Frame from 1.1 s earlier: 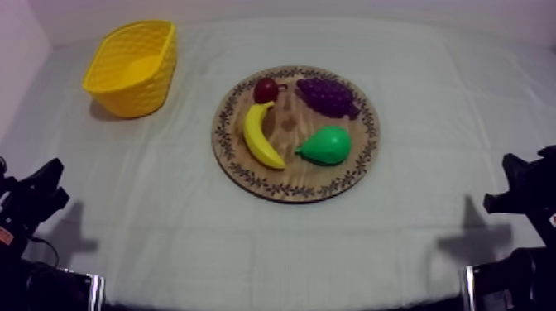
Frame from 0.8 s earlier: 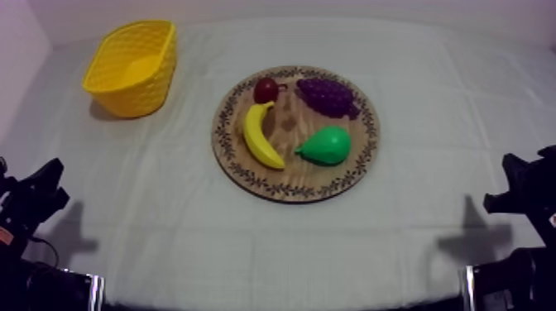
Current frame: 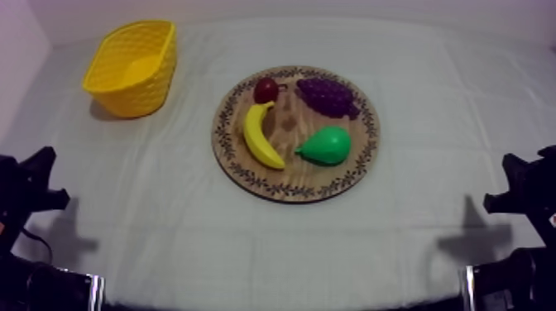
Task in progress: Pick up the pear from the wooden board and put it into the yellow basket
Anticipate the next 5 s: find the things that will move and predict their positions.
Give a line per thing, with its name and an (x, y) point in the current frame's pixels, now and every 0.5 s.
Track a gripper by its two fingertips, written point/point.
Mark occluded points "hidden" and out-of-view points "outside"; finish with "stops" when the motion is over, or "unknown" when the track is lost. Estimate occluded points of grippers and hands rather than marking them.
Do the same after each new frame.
green toy pear: (327, 146) (327, 146) (327, 146) (327, 146) (327, 146) (327, 146) (327, 146) (327, 146) (324, 144) (277, 118) (201, 77)
robot's left gripper: (53, 154)/(53, 154) (47, 46)/(47, 46) outside (309, 113)/(311, 116) (279, 107)/(311, 164) (277, 121)/(311, 180) (301, 115)/(333, 166) (319, 119)/(351, 157) (302, 133)/(331, 160) (294, 111)/(321, 135) (186, 34)/(217, 50)

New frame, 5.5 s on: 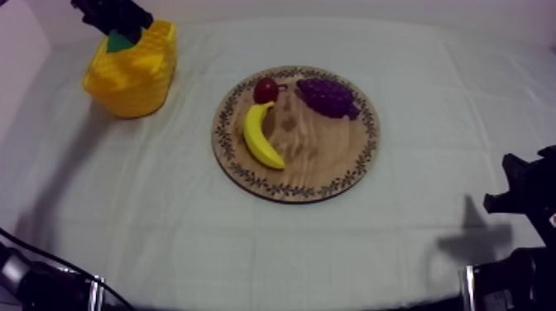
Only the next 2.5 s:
green toy pear: (125, 36) (127, 54) (129, 73) (131, 80) stops
robot's left gripper: (113, 42)/(142, 50) (120, 59)/(147, 65) (123, 77)/(150, 81) (134, 66)/(152, 69) (110, 46)/(111, 46) (51, 132)/(51, 132)

